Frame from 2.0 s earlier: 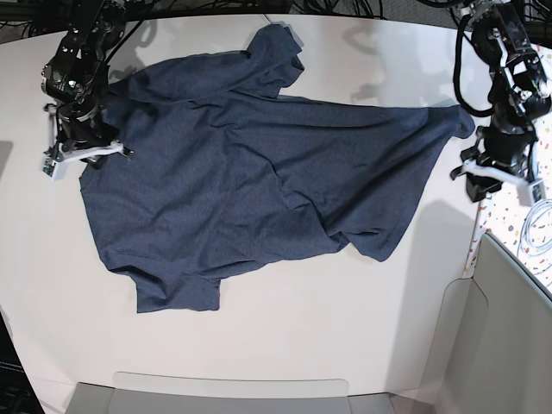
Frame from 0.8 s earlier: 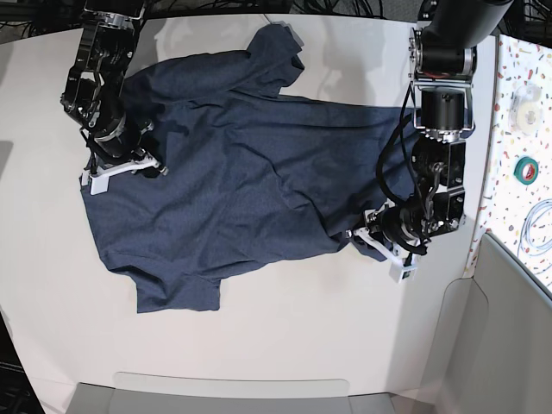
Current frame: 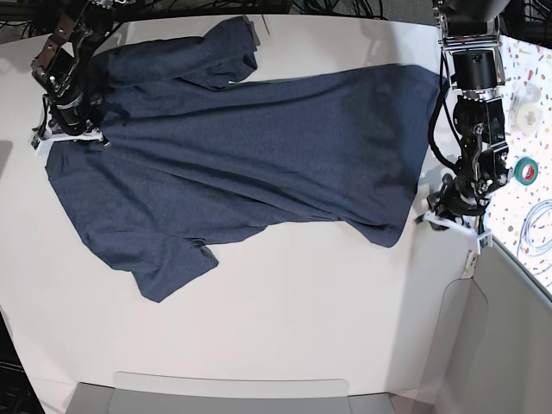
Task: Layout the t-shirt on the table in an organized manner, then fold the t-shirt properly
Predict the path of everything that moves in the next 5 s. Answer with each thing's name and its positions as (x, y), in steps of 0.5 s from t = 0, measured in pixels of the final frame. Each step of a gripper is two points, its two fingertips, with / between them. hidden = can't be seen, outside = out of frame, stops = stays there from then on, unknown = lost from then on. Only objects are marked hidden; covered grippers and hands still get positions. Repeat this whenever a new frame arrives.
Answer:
dark blue t-shirt: (233, 150) (232, 152) (231, 155) (230, 157) (236, 177) (241, 194) stops
robot's left gripper: (429, 225)/(424, 227) (418, 218)/(412, 218) (413, 147)/(407, 147) (414, 146)/(408, 146) (424, 178)/(419, 179) (424, 189)/(417, 190) (447, 176)/(434, 178) (450, 137)/(439, 139) (449, 132)/(438, 133) stops
robot's right gripper: (99, 133)/(99, 133) (137, 167)/(129, 161) (140, 119)/(131, 114) (126, 126)/(118, 120) (135, 174)/(128, 168) (144, 180)/(133, 170) (161, 167)/(150, 158) (207, 120)/(191, 116) (166, 153)/(154, 140) (155, 146)/(146, 130) (143, 150)/(135, 134)

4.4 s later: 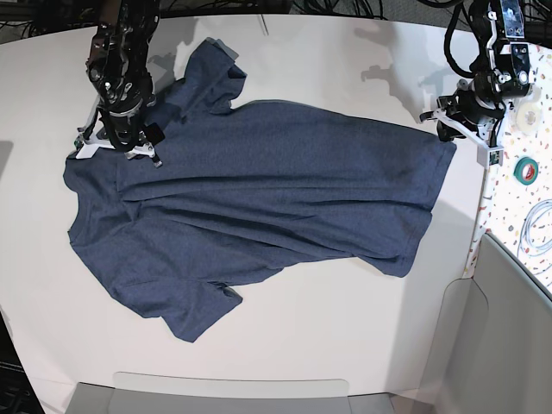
dark blue t-shirt: (241, 194) (241, 194) (241, 194) (241, 194) (242, 193) (240, 187) (234, 176) (228, 164) stops
robot's left gripper: (449, 132)/(438, 133) (447, 131)/(436, 133) (447, 131)/(436, 132) (447, 132)/(436, 133) (447, 132)/(436, 134) (446, 131)/(435, 133) (447, 132)/(436, 134) (442, 131)/(431, 132) (434, 128)/(423, 129) (435, 127)/(424, 128) (428, 123)/(417, 124)
robot's right gripper: (154, 150)/(145, 134) (143, 149)/(135, 132) (145, 155)/(137, 139) (140, 145)/(139, 143) (139, 144)/(138, 142) (142, 86)/(141, 84) (86, 73)/(86, 71) (80, 72)/(79, 68) (95, 83)/(90, 74) (68, 37)/(65, 29) (77, 43)/(73, 35)

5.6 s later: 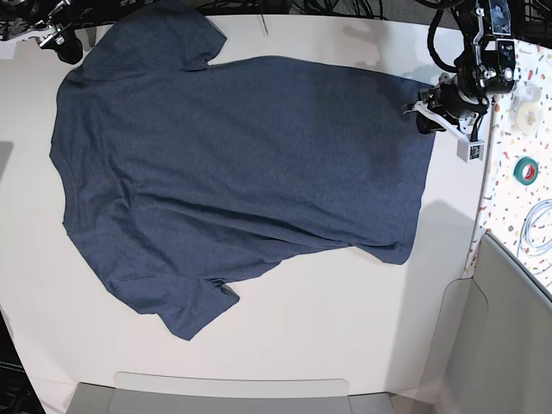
dark blue t-shirt: (227, 162) (227, 162) (229, 163) (229, 163) (229, 163) (229, 163) (229, 162) (229, 161) (229, 160) (229, 158) (227, 147)
robot's left gripper: (429, 123)/(418, 124) (429, 122)/(418, 123) (430, 122)/(419, 123) (455, 125)/(445, 128) (459, 88)/(454, 97) (427, 82)/(423, 90) (431, 84)/(428, 93) (460, 85)/(456, 95) (442, 83)/(436, 92) (433, 84)/(430, 90) (442, 77)/(441, 78)
robot's right gripper: (84, 58)/(80, 53) (88, 69)/(85, 63) (121, 82)/(118, 76) (123, 75)/(122, 75) (121, 75)/(121, 74) (120, 74)/(120, 74) (117, 71)/(116, 70) (116, 70)/(116, 70) (115, 67)/(115, 67) (115, 67)/(115, 67) (95, 46)/(95, 46)

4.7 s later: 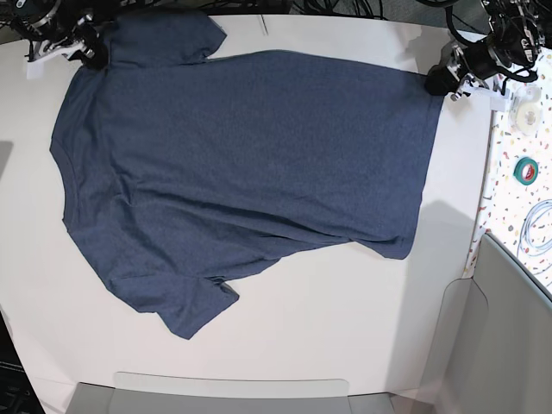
dark blue t-shirt: (229, 158) (226, 140) (226, 129) (227, 136) (228, 147) (229, 154) (229, 157) stops
robot's left gripper: (430, 86)/(430, 86) (440, 72)/(439, 73) (440, 67)/(440, 68) (452, 70)/(452, 71) (438, 107)/(438, 108) (446, 105)/(445, 105) (447, 105)/(442, 111) (466, 107)/(460, 116) (465, 97)/(459, 105) stops
robot's right gripper: (109, 60)/(109, 59) (87, 33)/(86, 33) (101, 7)/(101, 7) (102, 20)/(102, 20) (105, 115)/(105, 114) (110, 135)/(109, 135) (110, 137)/(105, 132) (126, 148)/(115, 134) (101, 97)/(95, 82) (131, 80)/(124, 65) (164, 76)/(159, 69)

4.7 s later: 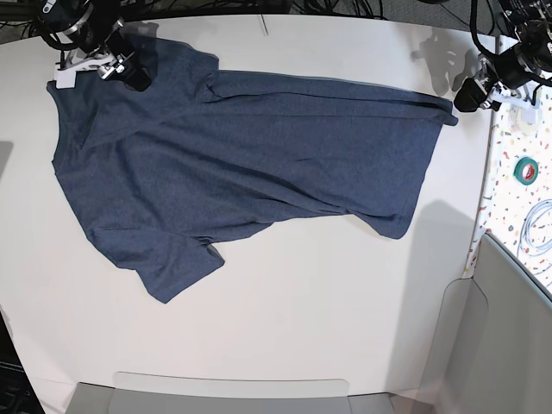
robot's right gripper: (153, 81)/(144, 66) (166, 75)/(165, 74) (175, 137)/(174, 136) (187, 92)/(186, 92) (182, 87)/(175, 80) (187, 81)/(177, 74) (203, 79)/(203, 79) (210, 129)/(210, 129) (219, 173)/(210, 162) (205, 183)/(198, 169) (171, 210)/(167, 195)

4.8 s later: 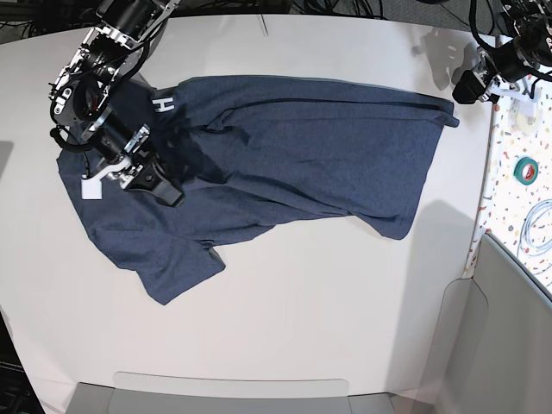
robot's left gripper: (462, 89)/(457, 97) (458, 83)/(452, 91) (456, 83)/(450, 91) (455, 83)/(449, 91) (451, 112)/(448, 113) (422, 101)/(419, 101) (424, 92)/(420, 92) (419, 102)/(415, 103) (417, 104)/(414, 104) (422, 126)/(419, 127) (450, 137)/(447, 138)
robot's right gripper: (184, 196)/(179, 181) (140, 204)/(140, 187) (117, 173)/(123, 158) (129, 129)/(129, 117) (113, 114)/(113, 114) (100, 95)/(100, 95) (100, 93)/(100, 93) (101, 88)/(101, 88) stops

